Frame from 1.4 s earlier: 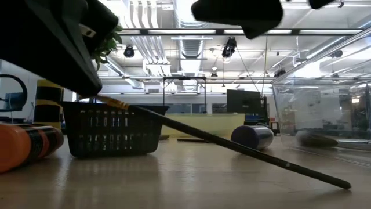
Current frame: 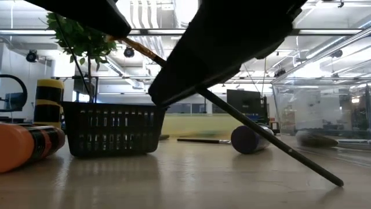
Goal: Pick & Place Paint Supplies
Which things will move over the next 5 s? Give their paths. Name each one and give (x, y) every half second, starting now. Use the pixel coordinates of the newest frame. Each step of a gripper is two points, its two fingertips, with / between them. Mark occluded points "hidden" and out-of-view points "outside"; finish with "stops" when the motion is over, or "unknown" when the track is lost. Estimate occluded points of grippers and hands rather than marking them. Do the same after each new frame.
thin paintbrush with orange-stained tip: (227, 108) (259, 84) (290, 60) (322, 37) (340, 88) (346, 140) stops
black plastic basket: (114, 129) (114, 129) (114, 129) (114, 129) (114, 129) (114, 129) (116, 129) (121, 129) (126, 129) (122, 129) (118, 129)
robot's left gripper: (126, 33)/(126, 33) (106, 45)/(100, 44) outside outside (98, 11)/(92, 9) (158, 74)/(158, 75) (178, 103)/(178, 103) (167, 109)/(167, 109) (169, 98)/(168, 98) (132, 109)/(132, 109) (111, 117)/(111, 117)
robot's right gripper: (155, 98)/(157, 104) (149, 73)/(150, 74) outside (285, 44)/(284, 44) (308, 36)/(306, 38) outside outside outside outside outside outside

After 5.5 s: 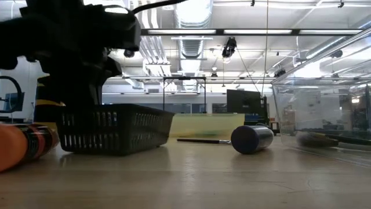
black plastic basket: (114, 129) (101, 129) stops
orange paint bottle: (25, 146) (17, 144) (20, 146) stops
robot's left gripper: (97, 131)/(97, 131) (101, 128)/(101, 128) (108, 125)/(108, 125) (119, 88)/(119, 88) (149, 26)/(149, 26) (196, 72)/(194, 72) (215, 94)/(211, 95) (168, 28)/(157, 28) outside/(101, 3) outside outside
robot's right gripper: outside outside outside outside outside outside outside outside/(276, 0) (267, 48)/(273, 52) (271, 92)/(274, 93) (269, 123)/(273, 124)

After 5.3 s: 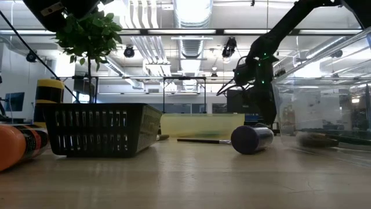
long dark paintbrush with silver ferrule: hidden hidden hidden hidden hidden (289, 108) (302, 96) (298, 73) (315, 65) (348, 78) (335, 132)
robot's right gripper: (268, 125)/(271, 124) (272, 127)/(276, 126) (274, 137)/(277, 136) (275, 138)/(279, 137) (277, 135)/(277, 135) (265, 102)/(266, 102) (278, 92)/(278, 92) (270, 55)/(270, 56) (278, 50)/(278, 50) (316, 73)/(317, 73) (313, 63)/(317, 72)

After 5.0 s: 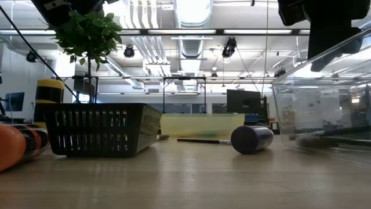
slim black paintbrush: (209, 141) (209, 141) (209, 141) (209, 141) (209, 141) (208, 138) (203, 125) (221, 79) (287, 46) (331, 83) (337, 126)
robot's right gripper: (313, 63)/(317, 72) (239, 34)/(244, 41) (234, 86)/(239, 89) (236, 116)/(240, 118) (243, 137)/(247, 139) (242, 144)/(246, 146) (236, 144)/(236, 144) (242, 78)/(243, 78) (329, 44)/(329, 44) outside outside

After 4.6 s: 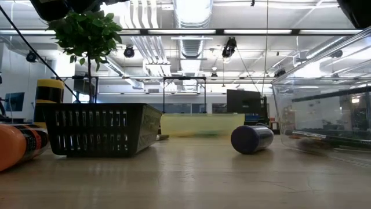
black plastic basket: (100, 129) (100, 129) (100, 129) (100, 129) (100, 129) (100, 129) (100, 129) (100, 129) (100, 129) (100, 129) (98, 118)
slim black paintbrush: (337, 93) (337, 135) stops
thick-handled paintbrush: (157, 138) (157, 138) (157, 138) (157, 138) (157, 138) (157, 138) (156, 138) (167, 139) (170, 139) (167, 139) (164, 140)
robot's left gripper: outside outside (155, 22)/(150, 21) (157, 80)/(157, 78) (140, 116)/(145, 115) (139, 131)/(144, 129) (140, 143)/(145, 141) (157, 137)/(162, 134) (166, 130)/(164, 130) (169, 122)/(162, 125) (170, 124)/(162, 128)
robot's right gripper: outside outside outside outside/(370, 41) outside/(370, 25) outside/(369, 10) outside/(369, 9) outside/(369, 11) stops

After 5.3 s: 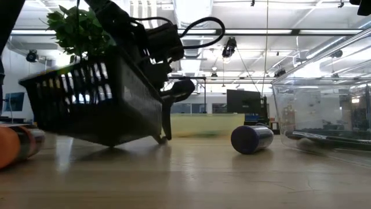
black plastic basket: (96, 102) (102, 115) (108, 129) (110, 129) (110, 129) (110, 129) (110, 129) (110, 129) (110, 129) (118, 129) (131, 129)
long dark paintbrush with silver ferrule: (333, 139) (333, 139) (333, 139) (333, 139) (333, 139) (333, 139) (333, 144) (333, 147) stops
slim black paintbrush: (337, 137) (337, 137) (337, 137) (337, 137) (337, 137) (337, 137) (337, 141) (337, 145) stops
thick-handled paintbrush: (163, 140) hidden hidden (219, 69) (259, 28) (311, 39) (324, 96) (333, 141) stops
robot's left gripper: (168, 140)/(159, 144) (167, 143)/(164, 144) (181, 128)/(181, 128) (234, 50)/(234, 50) outside outside outside/(343, 3) (226, 46)/(211, 43) (164, 109)/(164, 109) (166, 130)/(166, 130) (142, 120)/(142, 120)
robot's right gripper: outside/(369, 12) outside/(368, 12) outside/(368, 13) (355, 19)/(348, 35) (313, 26)/(315, 33) (300, 27)/(304, 32) (300, 30)/(304, 34) (302, 28)/(306, 33) (303, 27)/(306, 32) (307, 23)/(308, 31) (307, 23)/(308, 31)

